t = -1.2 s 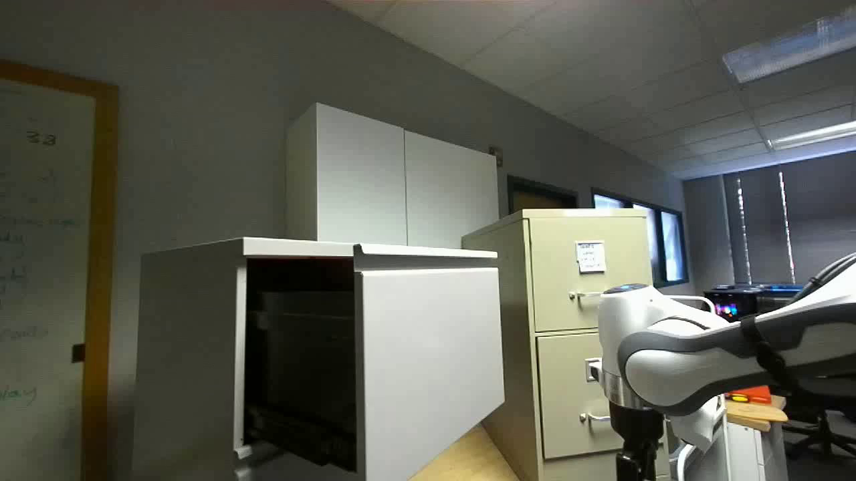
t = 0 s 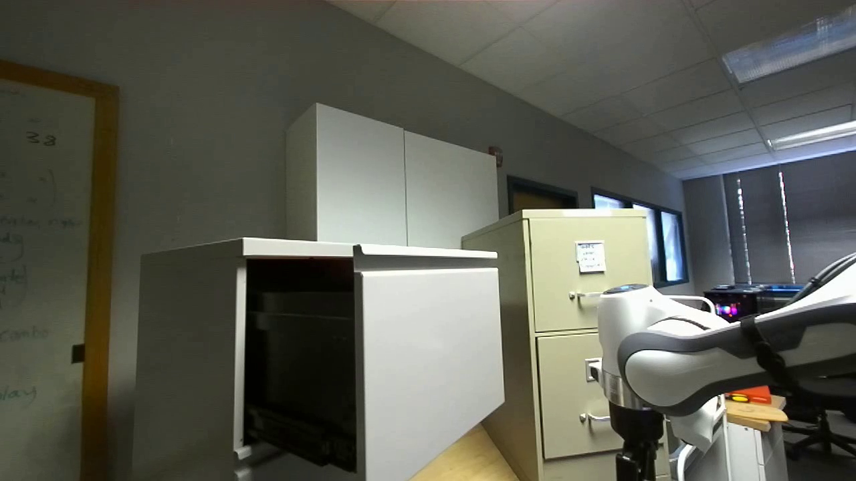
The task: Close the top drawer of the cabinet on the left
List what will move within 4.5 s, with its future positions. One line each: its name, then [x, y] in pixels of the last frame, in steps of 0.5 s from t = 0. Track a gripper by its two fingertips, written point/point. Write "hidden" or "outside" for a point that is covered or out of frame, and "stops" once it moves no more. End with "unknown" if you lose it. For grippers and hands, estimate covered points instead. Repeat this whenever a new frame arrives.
white cabinet drawer: [383, 354] [383, 354] [383, 354] [383, 354] [383, 354] [380, 354] [366, 351] [350, 348] [334, 345] [321, 342]
gripper: outside [639, 468]/outside [610, 414]/[601, 432] [567, 363]/[566, 364] [526, 317]/[525, 319] [480, 301]/[478, 302] [455, 298]/[454, 299] [420, 299]/[418, 301] [389, 298]/[388, 299] [381, 310]/[380, 311]

